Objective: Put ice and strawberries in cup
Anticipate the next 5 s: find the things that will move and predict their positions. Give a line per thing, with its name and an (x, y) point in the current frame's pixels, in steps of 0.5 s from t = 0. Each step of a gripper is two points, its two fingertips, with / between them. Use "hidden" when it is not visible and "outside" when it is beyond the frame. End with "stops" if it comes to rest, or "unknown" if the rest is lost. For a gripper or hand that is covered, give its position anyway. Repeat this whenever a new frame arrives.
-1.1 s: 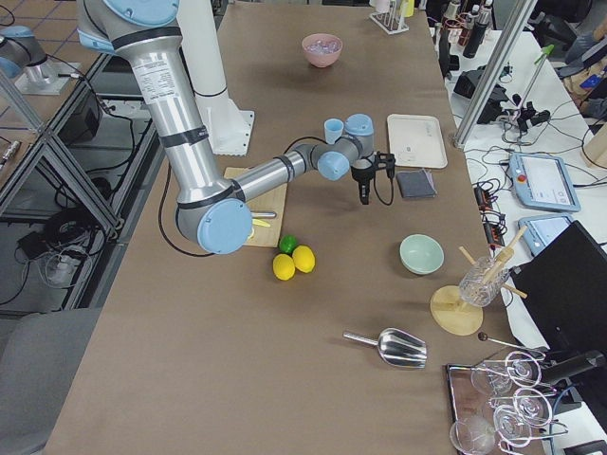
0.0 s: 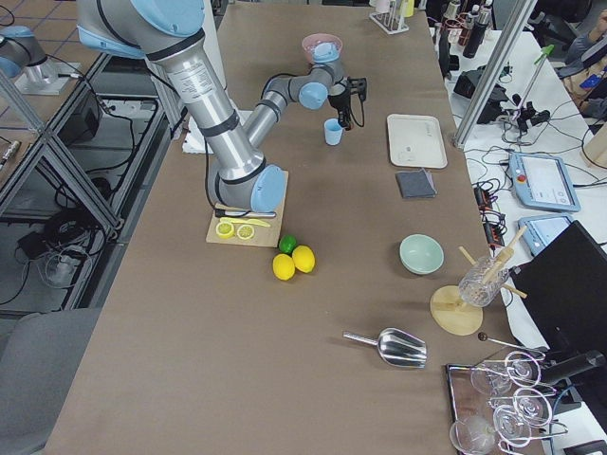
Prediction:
robot's right gripper: (349, 125)/(349, 131) (337, 119)/(337, 125) (331, 120)/(331, 126) (331, 111)/(330, 126) (343, 113)/(340, 131) (358, 127)/(355, 147) (369, 185)/(373, 208) (353, 249)/(362, 277) (332, 287)/(340, 319) (309, 294)/(309, 328) (297, 303)/(295, 338)

